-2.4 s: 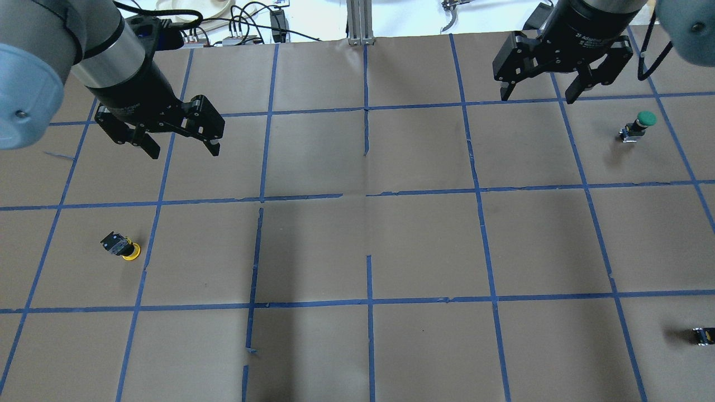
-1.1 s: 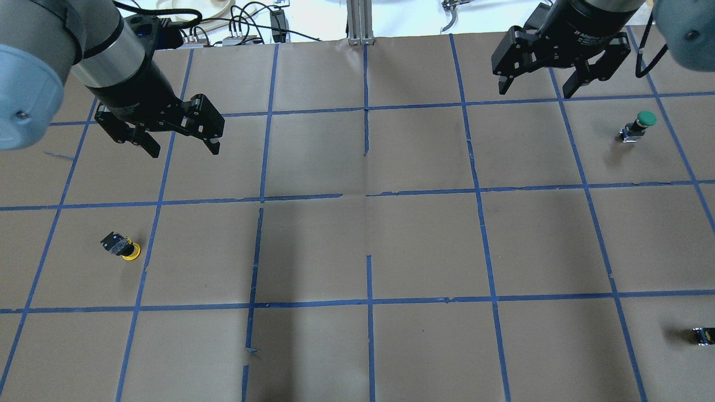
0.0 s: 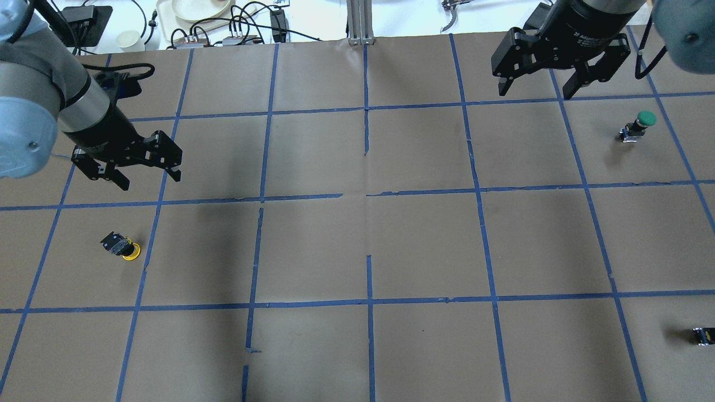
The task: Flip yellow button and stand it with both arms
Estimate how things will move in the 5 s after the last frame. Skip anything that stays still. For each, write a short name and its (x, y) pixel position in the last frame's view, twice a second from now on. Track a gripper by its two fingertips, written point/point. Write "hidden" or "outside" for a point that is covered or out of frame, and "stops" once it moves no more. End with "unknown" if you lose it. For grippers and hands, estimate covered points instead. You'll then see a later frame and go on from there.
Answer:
yellow push button: (121, 246) (121, 246) (121, 246) (121, 246) (121, 246) (121, 246) (121, 244) (125, 232) (154, 210) (232, 179) (317, 143)
robot's left gripper: (129, 186)/(176, 178) (110, 203)/(149, 209) (96, 211)/(125, 231) (96, 221)/(117, 245) (103, 227)/(123, 250) (110, 234)/(128, 256) (114, 239)/(127, 254) (118, 235)/(125, 243) (142, 205)/(152, 210) (223, 178)/(235, 174) (315, 149)/(322, 133)
robot's right gripper: (504, 92)/(564, 95) (504, 93)/(563, 96) (504, 93)/(563, 96) (504, 93)/(563, 96) (504, 93)/(563, 96) (504, 92)/(563, 96) (504, 92)/(563, 96) (504, 92)/(563, 96) (503, 93)/(563, 96) (506, 89)/(564, 95) (536, 83)/(594, 93)

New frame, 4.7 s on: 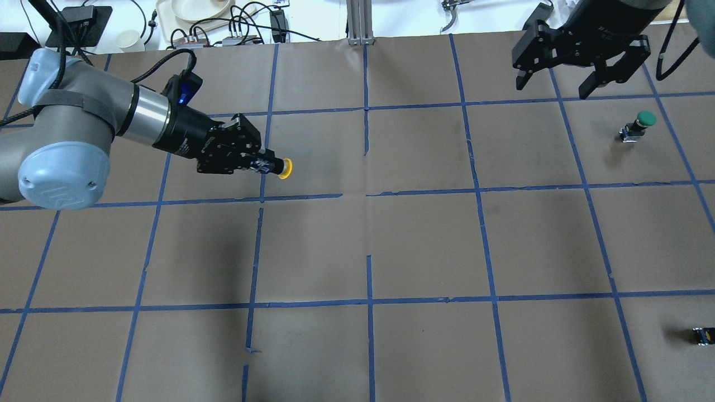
yellow push button: (273, 166) (346, 127) (386, 110) (397, 113) (401, 111) (401, 102) (401, 102) (401, 101) stops
robot's left gripper: (266, 166)/(276, 156) (346, 130)/(349, 110) (385, 121)/(383, 97) (398, 125)/(396, 101) (400, 123)/(399, 99) (400, 113)/(398, 89) stops
robot's right gripper: (522, 86)/(580, 94) (554, 78)/(611, 91) (571, 65)/(622, 88) (527, 25)/(556, 74) (485, 30)/(498, 96) (427, 68)/(442, 134) (416, 75)/(431, 135) (414, 74)/(426, 126) (414, 66)/(425, 118) (413, 71)/(422, 114) (413, 81)/(420, 111)

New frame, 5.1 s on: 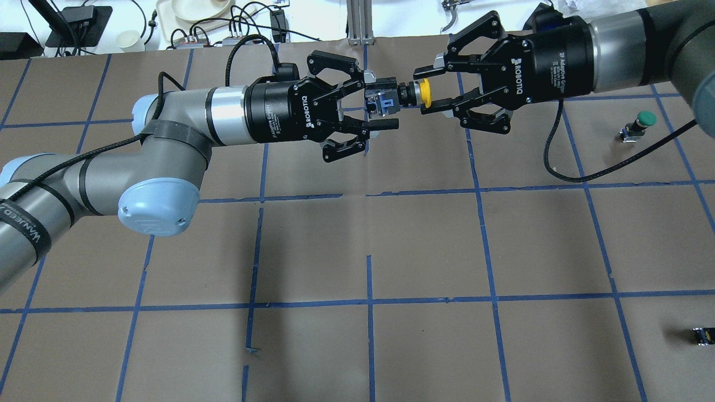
yellow push button: (398, 96) (405, 98) (453, 121) (521, 158) (590, 194) (659, 206) (697, 218) (693, 222) (689, 221) (682, 228) (677, 233)
robot's left gripper: (400, 118)/(398, 88) (393, 132)/(390, 70) (380, 138)/(383, 76) (322, 146)/(347, 100) (253, 159)/(294, 134) (187, 177)/(240, 171) (153, 198)/(212, 198) (152, 202)/(211, 202) (150, 203)/(208, 201) (155, 205)/(212, 202) (160, 205)/(217, 204)
robot's right gripper: (413, 79)/(420, 109) (416, 78)/(423, 107) (465, 99)/(476, 122) (531, 153)/(551, 161) (587, 181)/(608, 179) (665, 196)/(684, 189) (706, 209)/outside (700, 219)/outside (697, 222)/(702, 204) (696, 233)/(695, 214) (689, 239)/(687, 215)

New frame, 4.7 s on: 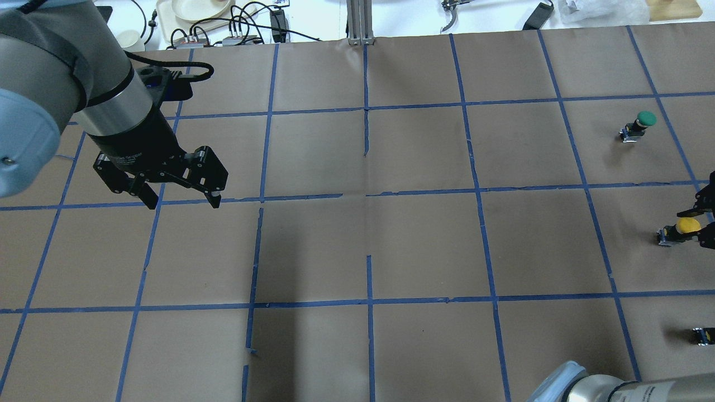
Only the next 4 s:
robot's right gripper: (690, 235)/(688, 216) (697, 244)/(694, 205) outside (710, 181)/outside (625, 140)/(656, 115) (545, 128)/(593, 114) (503, 111)/(560, 109) (504, 88)/(564, 90) (505, 89)/(565, 90)

